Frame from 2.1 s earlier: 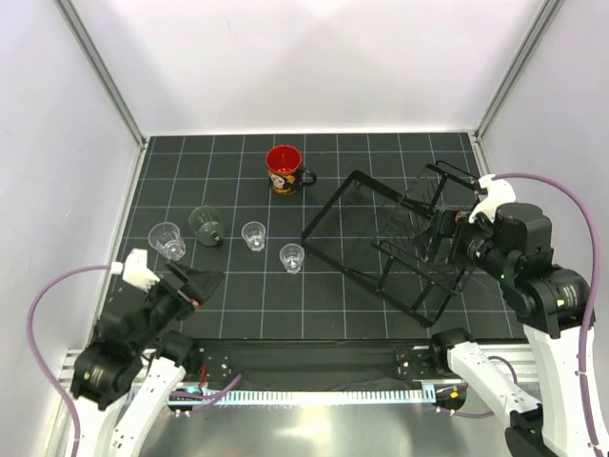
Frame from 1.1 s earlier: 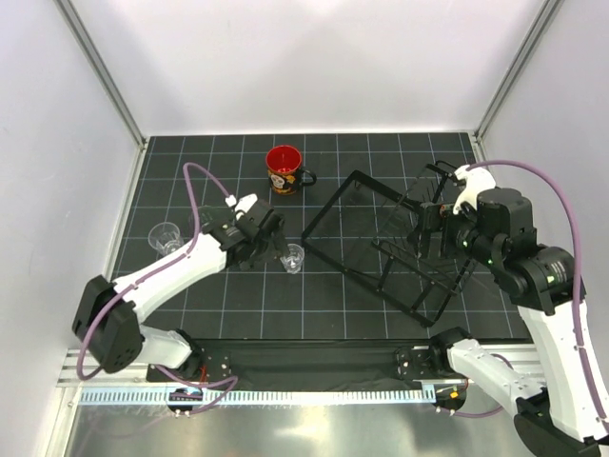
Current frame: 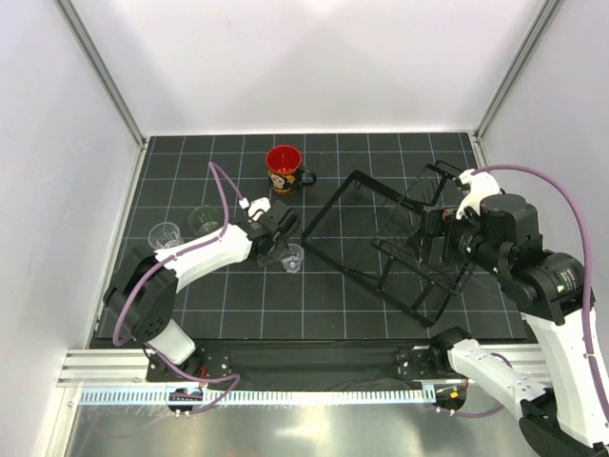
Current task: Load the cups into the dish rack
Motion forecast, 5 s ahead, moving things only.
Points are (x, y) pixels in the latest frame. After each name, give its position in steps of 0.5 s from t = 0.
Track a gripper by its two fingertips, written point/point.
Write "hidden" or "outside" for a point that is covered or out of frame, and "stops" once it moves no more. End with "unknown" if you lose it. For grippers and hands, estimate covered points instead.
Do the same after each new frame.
small clear glass: (292, 258) (290, 256) (278, 251) (257, 259) (247, 264) (249, 263) (250, 263) (253, 263) (274, 244) hidden hidden
robot's left gripper: (273, 259)/(283, 255) (281, 259)/(281, 259) (274, 238)/(274, 238) (255, 254)/(255, 254) (249, 258)/(249, 258) (253, 258)/(253, 258) (254, 258)/(254, 258) (256, 261)/(250, 262) (254, 268)/(243, 264) (258, 274)/(262, 264) (260, 280)/(268, 270)
robot's right gripper: (409, 240)/(447, 236) (400, 247)/(435, 239) (355, 244)/(369, 228) (295, 278)/(299, 256) (266, 276)/(271, 256) (258, 272)/(263, 253) (254, 269)/(258, 257) (255, 270)/(259, 259) (285, 239)/(297, 229) (421, 185)/(445, 186) (450, 192)/(472, 195)

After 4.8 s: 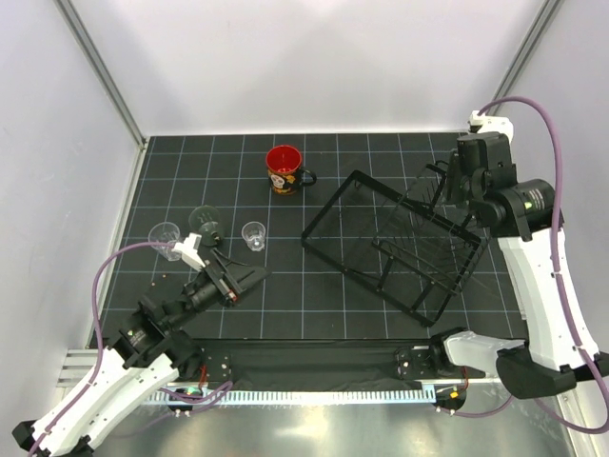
robot's left gripper: (261, 280)/(270, 269) (260, 280)/(268, 270) (260, 281)/(269, 271) (259, 282)/(269, 272) (257, 285)/(269, 276) (253, 290)/(270, 277) (253, 288)/(277, 272) (237, 264)/(264, 247) (227, 246)/(248, 231) (237, 243)/(253, 231) (240, 244)/(253, 234)
robot's right gripper: (453, 190)/(476, 193) (444, 195)/(465, 198) (443, 199)/(463, 201) (439, 197)/(468, 201) (436, 190)/(475, 193) (395, 175)/(435, 172) (328, 211)/(365, 192) (325, 257)/(357, 231) (322, 271)/(349, 240) (330, 274)/(358, 244) (346, 275)/(375, 246)

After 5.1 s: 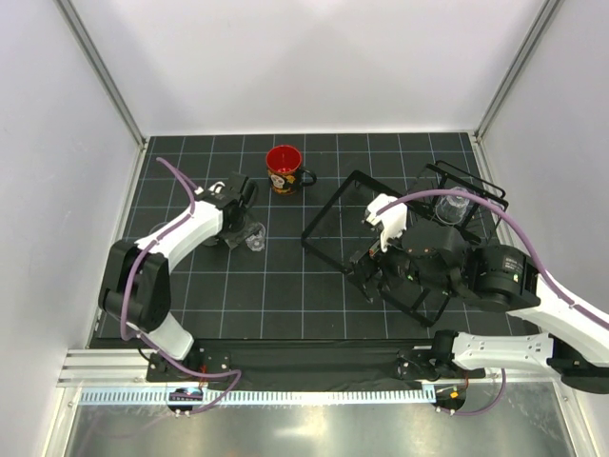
small clear glass: (253, 236) (254, 236) (258, 237) (279, 216) (289, 232) (276, 263) (279, 262) (277, 264) (282, 260) (338, 232) (420, 200)
robot's left gripper: (241, 243)/(253, 235) (246, 241)/(251, 237) (248, 241)/(248, 241) (268, 220)/(268, 220) (283, 228)/(283, 228) (274, 252)/(274, 252) (276, 251)/(276, 251) (276, 252)/(276, 252) (284, 243)/(276, 255) (289, 246)/(294, 251) (282, 247)/(299, 243)
robot's right gripper: (348, 276)/(377, 247) (347, 277)/(376, 249) (343, 282)/(372, 254) (331, 282)/(358, 254) (317, 276)/(341, 249) (301, 288)/(307, 249) (288, 286)/(290, 255) (284, 281)/(286, 256) (284, 272)/(289, 253) (339, 240)/(355, 227) (417, 202)/(439, 200)

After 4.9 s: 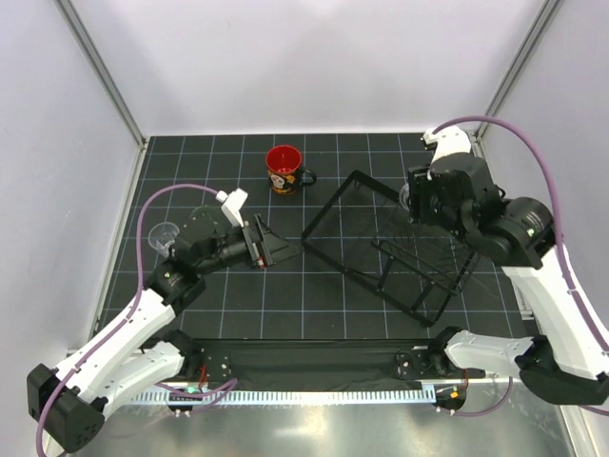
small clear glass: (416, 197) (437, 212) (435, 226) (434, 229) (435, 233) (435, 233) (435, 233) hidden hidden hidden hidden
robot's left gripper: (287, 249)/(301, 247) (260, 258)/(284, 252) (244, 255)/(269, 248) (241, 256)/(266, 248) (240, 256)/(266, 248) (227, 252)/(257, 241) (192, 239)/(224, 220) (190, 227)/(220, 206) (225, 193)/(248, 174) (257, 173)/(276, 154) (259, 178)/(277, 161)
robot's right gripper: (410, 201)/(432, 197) (431, 221)/(453, 220) (425, 231)/(446, 231) (426, 228)/(447, 228) (423, 227)/(456, 226) (393, 209)/(430, 200) (337, 217)/(377, 198) (343, 243)/(378, 218) (355, 245)/(390, 219) (368, 247)/(404, 222) (372, 247)/(410, 224)

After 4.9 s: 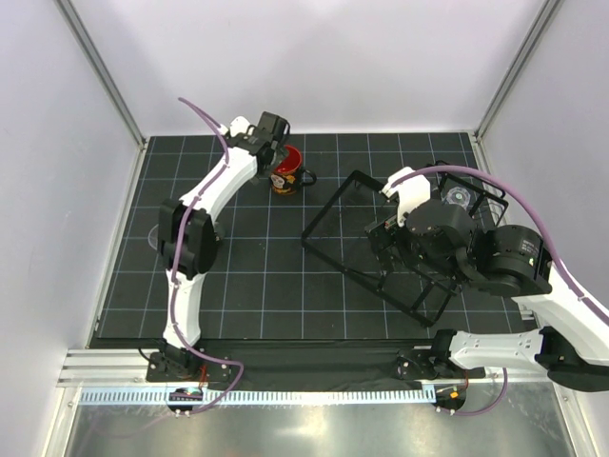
black and red skull mug: (286, 170) (286, 170) (290, 171) (289, 178) (283, 177) (286, 247) (267, 280) (265, 285) stops
robot's left gripper: (259, 177)/(277, 159) (266, 183)/(280, 169) (275, 179)/(281, 173) (276, 179)/(277, 178) (266, 182)/(266, 182) (269, 246)/(269, 246) (246, 280)/(246, 280) (242, 283)/(250, 280) (231, 279)/(253, 266) (211, 272)/(230, 257) (203, 271)/(221, 256)
robot's right gripper: (372, 246)/(410, 223) (374, 246)/(413, 224) (377, 247)/(416, 226) (378, 250)/(416, 229) (366, 251)/(403, 229) (347, 251)/(382, 227) (305, 263)/(334, 237) (292, 271)/(321, 246) (303, 256)/(332, 233) (279, 264)/(301, 246) (275, 278)/(291, 268)

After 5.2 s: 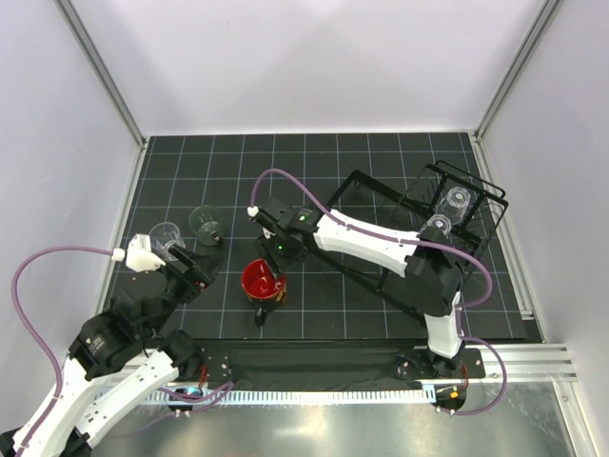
black and red skull mug: (265, 286) (264, 283) (281, 278) (324, 247) (358, 236) (376, 231) (383, 230) (389, 228) (392, 225) (378, 220) (355, 211)
robot's left gripper: (203, 271)/(221, 256) (203, 273)/(221, 258) (219, 265)/(239, 252) (282, 242)/(292, 242) (324, 247)/(325, 256) (337, 249)/(338, 260) (366, 264)/(364, 273) (376, 254)/(373, 258) (383, 256)/(382, 258) (374, 255)/(374, 256) (334, 244)/(336, 245)
robot's right gripper: (274, 278)/(289, 270) (278, 274)/(280, 273) (295, 268)/(296, 267) (343, 229)/(345, 228) (384, 217)/(385, 216) (397, 213)/(398, 211) (409, 207)/(410, 206) (410, 212)/(412, 211) (414, 207)/(415, 205) (407, 207)/(413, 203) (410, 211)/(428, 202)

